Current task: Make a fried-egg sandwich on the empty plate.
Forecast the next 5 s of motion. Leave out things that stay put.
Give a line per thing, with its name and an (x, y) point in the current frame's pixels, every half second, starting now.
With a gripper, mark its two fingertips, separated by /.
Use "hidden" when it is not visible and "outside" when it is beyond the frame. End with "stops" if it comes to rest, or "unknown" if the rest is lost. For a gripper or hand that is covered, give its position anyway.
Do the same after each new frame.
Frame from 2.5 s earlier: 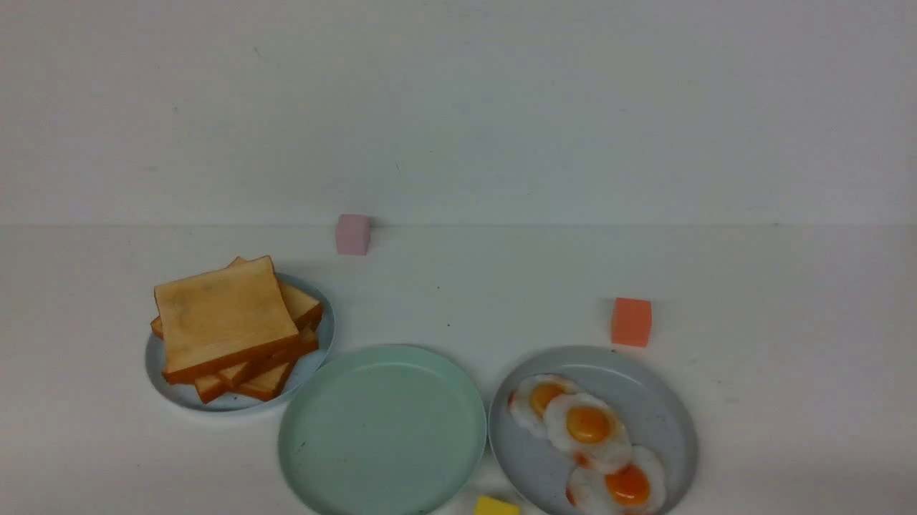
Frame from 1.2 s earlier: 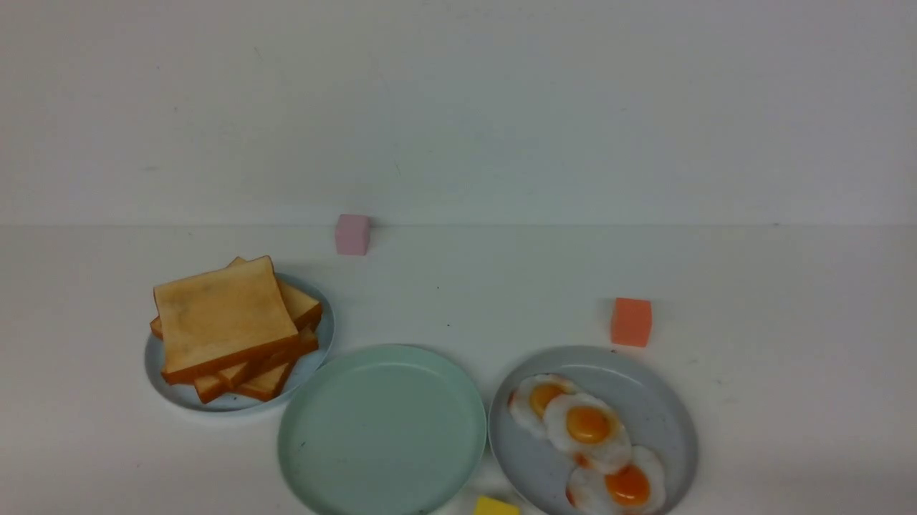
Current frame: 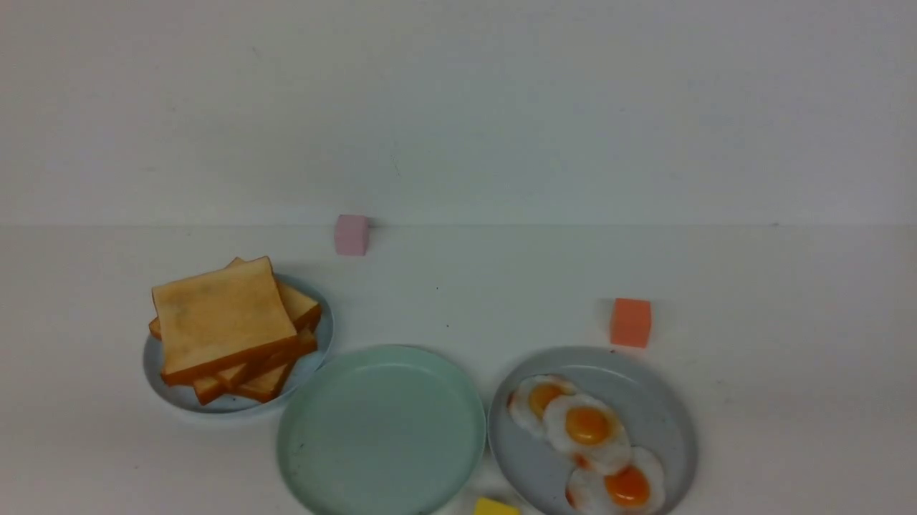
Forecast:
toast slice: (228, 319) (228, 319) (228, 319) (228, 319) (228, 319) (232, 317) (264, 324) (331, 349) (379, 404) (377, 429) (377, 433)
robot's left gripper: outside outside/(16, 293) (119, 386)/(147, 363) (122, 357)/(152, 325) (153, 365)/(189, 327) (175, 350)/(188, 336) (182, 325)/(183, 325) (250, 354)/(250, 354) (319, 415)/(319, 415) (307, 421)/(326, 412) (267, 387)/(298, 378)
robot's right gripper: outside outside (752, 377)/(784, 377) (727, 420)/(757, 415) (728, 425)/(758, 420) (727, 426)/(757, 420) (733, 441)/(764, 435) (729, 427)/(759, 421) (726, 414)/(756, 409) (711, 399)/(741, 393) (656, 387)/(690, 383)

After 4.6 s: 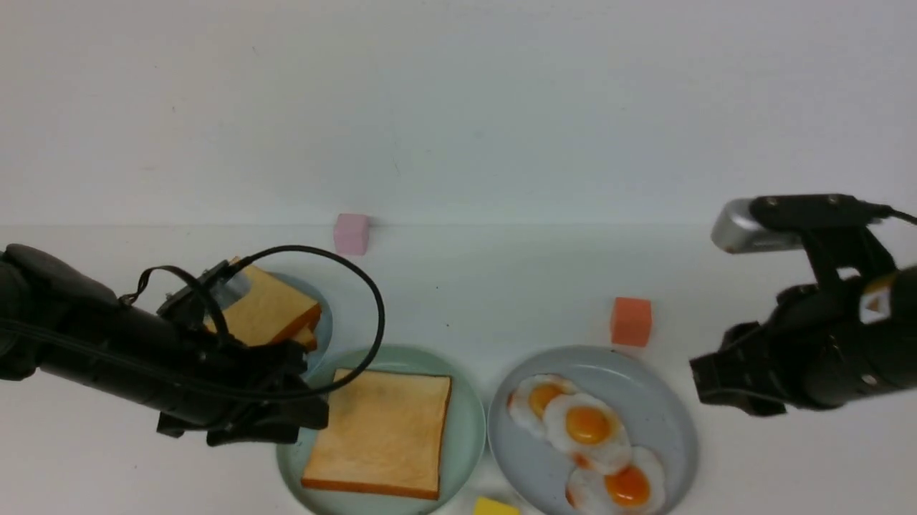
fried egg: (587, 432) (587, 432) (586, 433) (583, 435) (581, 430) (583, 401) (414, 376) (387, 413) stops
robot's left gripper: (301, 429)/(326, 417) (269, 377)/(297, 373) (387, 447)/(390, 449) (400, 447)/(400, 447) (400, 447)/(400, 447) (362, 456)/(363, 457) (197, 483)/(199, 484) (164, 475)/(168, 476) (247, 390)/(247, 390) (167, 331)/(171, 325) (175, 358)/(195, 328)
robot's right gripper: (700, 390)/(729, 383) (646, 390)/(680, 387) (607, 395)/(633, 396) (596, 420)/(620, 420) (604, 423)/(608, 423) (605, 387)/(608, 387) (437, 352)/(440, 351) (400, 392)/(426, 383) (491, 250)/(523, 238) (605, 378)/(606, 377) (605, 423)/(620, 412)

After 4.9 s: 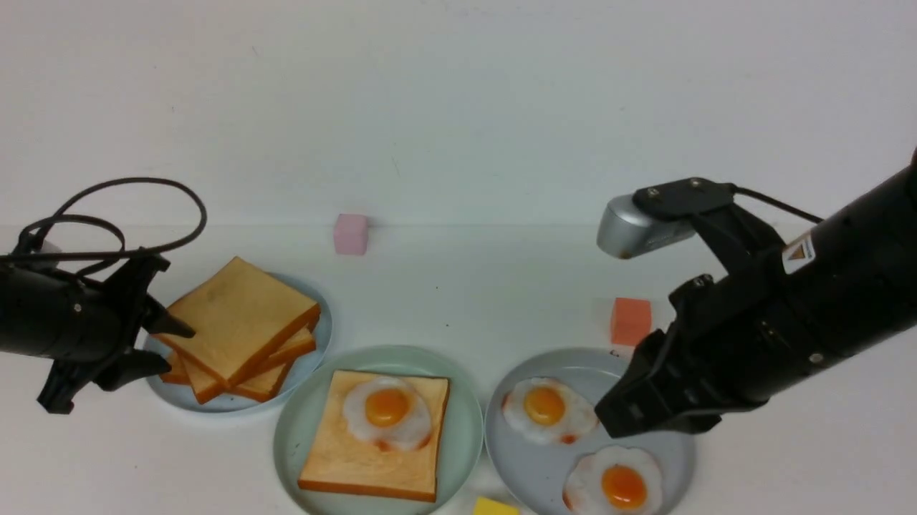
toast slice: (235, 322) (241, 318) (269, 333) (334, 373) (373, 399) (382, 408) stops
robot's left gripper: (167, 360)/(189, 329) (185, 351)/(200, 330) (193, 324)/(195, 322) (263, 337)/(265, 336) (328, 388)/(331, 387) (316, 401)/(333, 397) (299, 394)/(342, 381) outside outside outside outside
robot's right gripper: (606, 421)/(618, 412) (610, 445)/(629, 429) (612, 452)/(632, 436) (603, 434)/(623, 418) (603, 437)/(624, 421) (604, 439)/(625, 424) (657, 413)/(657, 413) (807, 452)/(807, 452) (824, 499)/(825, 498) outside outside

